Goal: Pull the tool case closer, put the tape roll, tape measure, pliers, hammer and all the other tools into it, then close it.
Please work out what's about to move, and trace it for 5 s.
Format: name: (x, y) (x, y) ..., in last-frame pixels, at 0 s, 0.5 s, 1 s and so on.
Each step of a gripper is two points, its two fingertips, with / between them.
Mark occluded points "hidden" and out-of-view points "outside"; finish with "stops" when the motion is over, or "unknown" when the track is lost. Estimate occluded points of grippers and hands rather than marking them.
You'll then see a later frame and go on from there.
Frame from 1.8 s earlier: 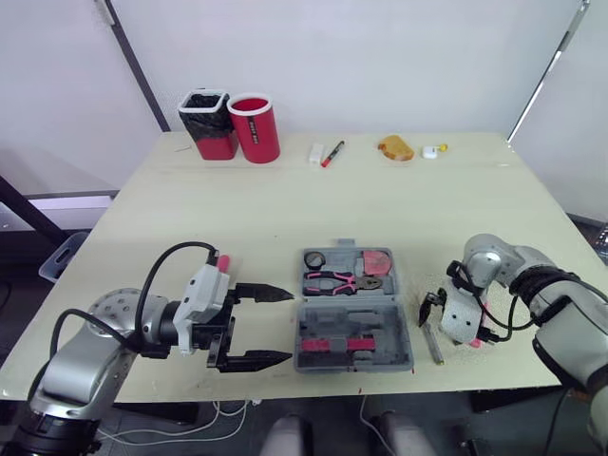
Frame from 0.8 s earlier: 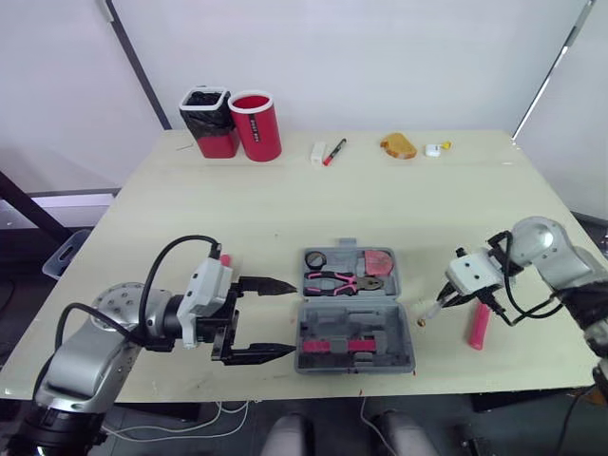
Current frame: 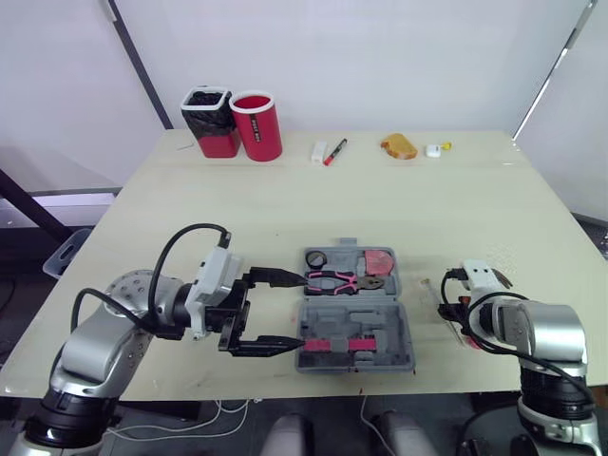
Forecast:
clear tester screwdriver: (444, 312) (441, 311) (441, 311) (441, 311) (420, 303) (376, 299) (345, 308) (339, 309) stops
left gripper: (309, 282)/(306, 342) (307, 282)/(303, 341) (306, 282)/(303, 341) (306, 281)/(302, 340) (298, 279)/(295, 336) (261, 279)/(261, 330) (249, 287)/(250, 336) (254, 282)/(255, 332) stops
right gripper: (447, 308)/(440, 313) (460, 308)/(437, 316) (451, 307)/(436, 313) (444, 307)/(435, 311) (423, 299)/(416, 305) (374, 294)/(373, 303) (350, 306)/(349, 314) (338, 307)/(337, 315) (337, 308)/(336, 316) (335, 303)/(335, 311) (334, 301)/(335, 308)

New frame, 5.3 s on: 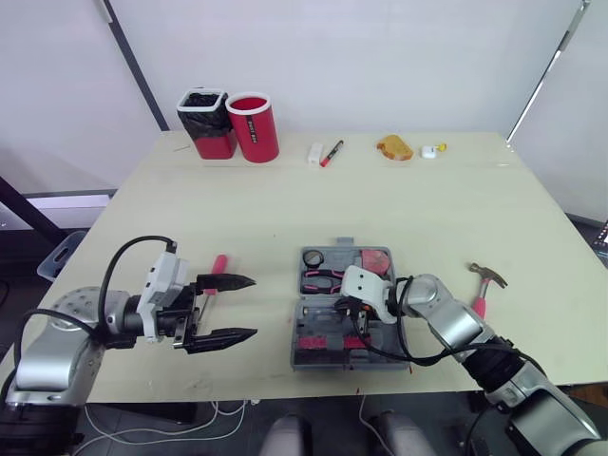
pink-handled hammer: (483, 305) (483, 305) (483, 305) (483, 305) (483, 305) (483, 305) (484, 306) (476, 314) (448, 333) (436, 332) (433, 330)
left gripper: (257, 283)/(257, 331) (248, 278)/(258, 320) (202, 299)/(223, 330) (157, 320)/(187, 341) (159, 319)/(190, 342) (224, 290)/(242, 332) (266, 274)/(272, 327) (285, 272)/(284, 329) (287, 274)/(285, 331) stops
right gripper: (335, 303)/(335, 309) (344, 276)/(346, 283) (422, 304)/(408, 310) (500, 331)/(471, 337) (534, 328)/(497, 334) (509, 290)/(475, 296) (495, 280)/(470, 284) (477, 288)/(464, 290) (440, 300)/(429, 303) (429, 297)/(414, 301) (446, 288)/(424, 303)

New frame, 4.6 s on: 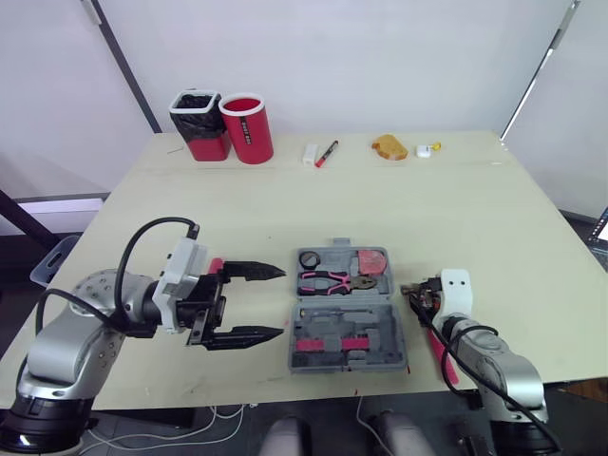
pink-handled hammer: (434, 331) (433, 330) (432, 330) (432, 330) (433, 329) (441, 327) (443, 308) (434, 278) (434, 286) (433, 291) (432, 291)
left gripper: (286, 274)/(284, 331) (286, 278)/(285, 334) (286, 278)/(288, 334) (287, 278)/(292, 334) (287, 278)/(295, 333) (287, 277)/(296, 331) (292, 276)/(300, 332) (298, 277)/(304, 334) (300, 273)/(305, 329) (298, 273)/(299, 330) (297, 274)/(296, 331)
right gripper: (427, 295)/(412, 299) (450, 286)/(427, 304) (439, 288)/(430, 303) (419, 294)/(431, 301) (413, 297)/(431, 299) (435, 295)/(444, 299) (453, 292)/(459, 297) (453, 292)/(449, 299) (449, 305)/(441, 310) (461, 299)/(435, 306) (454, 298)/(433, 304)

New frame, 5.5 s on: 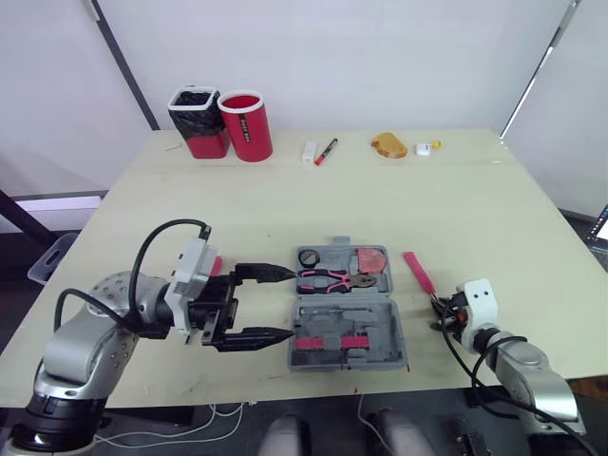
pink-handled hammer: (431, 291) (430, 293) (371, 312) (353, 324) (349, 324) stops
left gripper: (297, 276)/(295, 333) (290, 276)/(287, 334) (262, 284)/(256, 340) (257, 286)/(249, 340) (257, 292)/(249, 346) (255, 291)/(248, 345) (255, 290)/(248, 344) (256, 289)/(249, 343) (247, 298)/(247, 347) (198, 303)/(222, 329) (178, 298)/(210, 314)
right gripper: (441, 298)/(432, 302) (442, 299)/(434, 304) (389, 309)/(387, 319) (371, 317)/(370, 326) (364, 319)/(363, 327) (360, 321)/(360, 329) (353, 320)/(352, 328) (342, 318)/(343, 325) (366, 306)/(365, 313) (465, 300)/(455, 309) (472, 299)/(453, 317)

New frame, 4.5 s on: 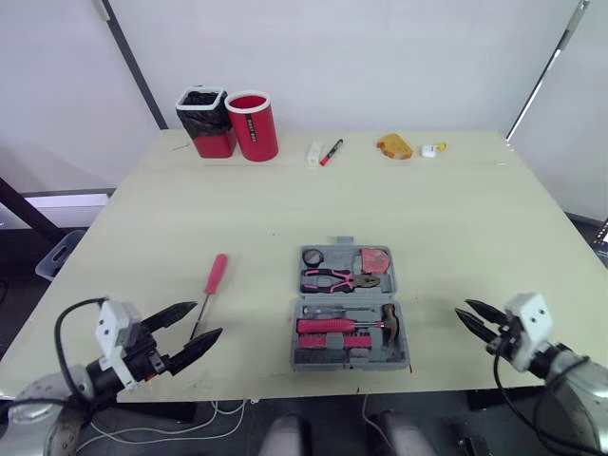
pink-handled screwdriver: (208, 294) (208, 294) (209, 296) (212, 301) (216, 306) (223, 312) (232, 318) (241, 325) (246, 328) stops
left gripper: (198, 303)/(222, 329) (178, 298)/(210, 314) (165, 295)/(202, 303) (185, 297)/(212, 302) (205, 299)/(222, 301) (219, 296)/(233, 304) (231, 289)/(245, 310) (242, 282)/(257, 317) (239, 288)/(261, 310) (226, 302)/(259, 294) (235, 305)/(261, 305)
right gripper: (465, 300)/(455, 309) (472, 299)/(453, 317) (472, 297)/(447, 325) (445, 293)/(428, 331) (418, 289)/(408, 337) (402, 288)/(397, 340) (395, 288)/(392, 342) (388, 289)/(387, 344) (386, 285)/(384, 340) (386, 279)/(383, 333) (385, 281)/(383, 334)

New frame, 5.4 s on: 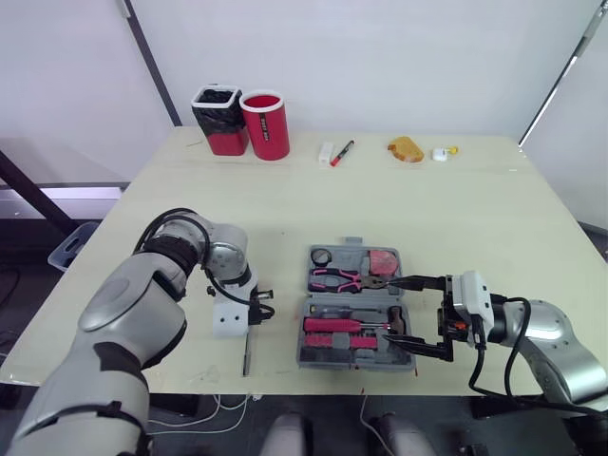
pink-handled screwdriver: (249, 325) (245, 320) (245, 304) (254, 285) (250, 297) (246, 308) (244, 314) (243, 314) (251, 305) (290, 306) (332, 329)
left gripper: (243, 309)/(256, 309) (238, 306)/(249, 304) (234, 301)/(242, 295) (251, 282)/(263, 287) (242, 296)/(260, 298) (233, 310)/(258, 308) (230, 317)/(255, 314) (233, 315)/(252, 313) (245, 304)/(257, 307) (285, 302)/(291, 314) (324, 320)/(326, 336)
right gripper: (385, 282)/(382, 335) (383, 282)/(381, 336) (382, 283)/(380, 337) (385, 285)/(382, 337) (389, 285)/(386, 338) (392, 286)/(389, 338) (394, 286)/(391, 339) (394, 287)/(391, 340) (401, 285)/(398, 337) (417, 285)/(415, 335) (426, 290)/(424, 341)

